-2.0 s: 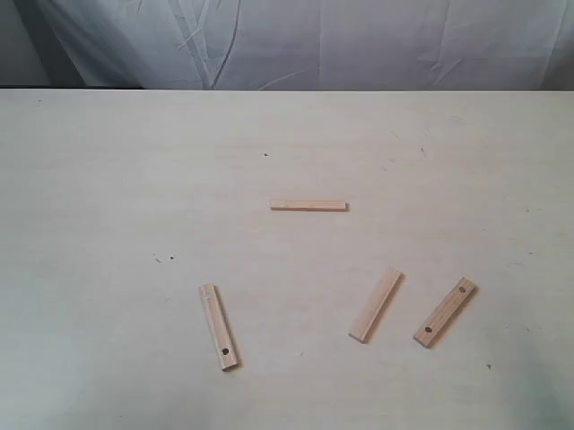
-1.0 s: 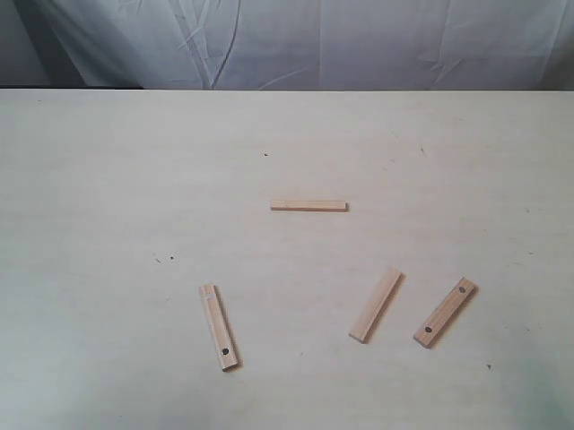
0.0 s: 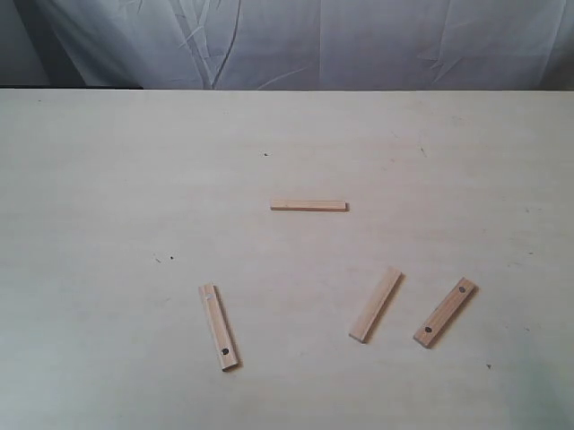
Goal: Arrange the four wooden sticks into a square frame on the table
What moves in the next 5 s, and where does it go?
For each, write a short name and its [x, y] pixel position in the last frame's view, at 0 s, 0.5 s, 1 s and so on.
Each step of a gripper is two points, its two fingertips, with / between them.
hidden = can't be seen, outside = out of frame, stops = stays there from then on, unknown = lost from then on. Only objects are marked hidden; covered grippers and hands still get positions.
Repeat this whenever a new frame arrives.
plain wooden stick: [376, 305] [376, 305] [376, 305] [376, 305] [376, 305] [373, 302] [360, 293] [308, 220] [283, 217] [276, 220] [276, 227]
robot's left gripper: outside [104, 216]/[104, 216] [307, 250]/[308, 251] [371, 293]/[382, 300] [368, 291]/[396, 310] [361, 295]/[389, 315] [356, 294]/[371, 304] [289, 204]/[306, 209] [272, 201]/[289, 203] [272, 223]/[289, 224] [269, 222]/[294, 224]

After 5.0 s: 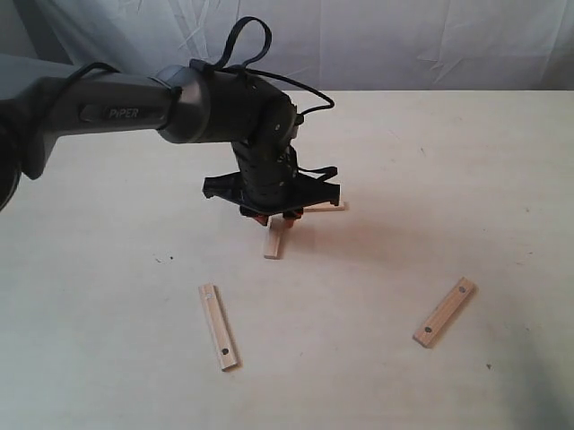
wooden stick with two dots: [445, 312] [445, 312] [445, 312] [445, 312] [445, 312] [445, 312] [445, 312] [443, 312] [386, 235] [332, 190] [333, 222]
robot's left gripper: [269, 222]/[294, 224] [267, 155]/[267, 155] [272, 172]/[273, 172] [410, 255]/[410, 255] [445, 308]/[474, 332] [447, 308]/[477, 334] [443, 295]/[472, 320] [445, 308]/[461, 323] [399, 184]/[418, 190] [323, 193]/[340, 195] [328, 222]/[345, 221]

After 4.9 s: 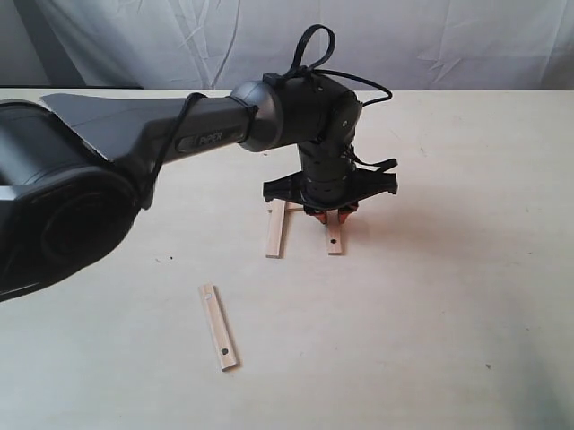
robot's left gripper: [328, 222]/[344, 221] [325, 224]/[351, 223] [334, 165]/[338, 166] [313, 47]/[313, 47] [167, 30]/[167, 31] [2, 23]/[2, 23] outside outside stops
robot's right gripper: outside outside outside outside outside outside outside [564, 230]/[564, 230] [367, 233]/[367, 233] [226, 259]/[226, 259] [182, 262]/[211, 255]

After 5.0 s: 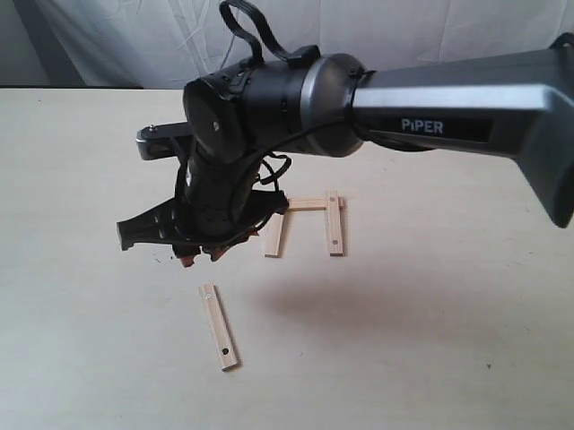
wooden stick with two dots: [218, 327] [218, 327] [220, 328] [290, 226] [300, 235] [303, 241] stops
robot's right gripper: [182, 262]/[211, 255] [197, 310]/[234, 295] [207, 333]/[226, 324] [283, 237]/[291, 222] [301, 243]/[302, 228] [301, 250]/[302, 230] [303, 212]/[304, 211] [376, 195]/[377, 194] [476, 152]/[476, 152] [511, 119]/[512, 119] outside

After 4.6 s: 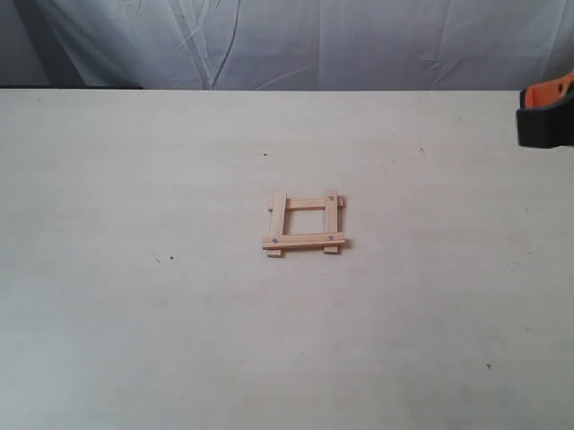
robot's right gripper: [530, 104]/[530, 104] outside outside outside outside stops

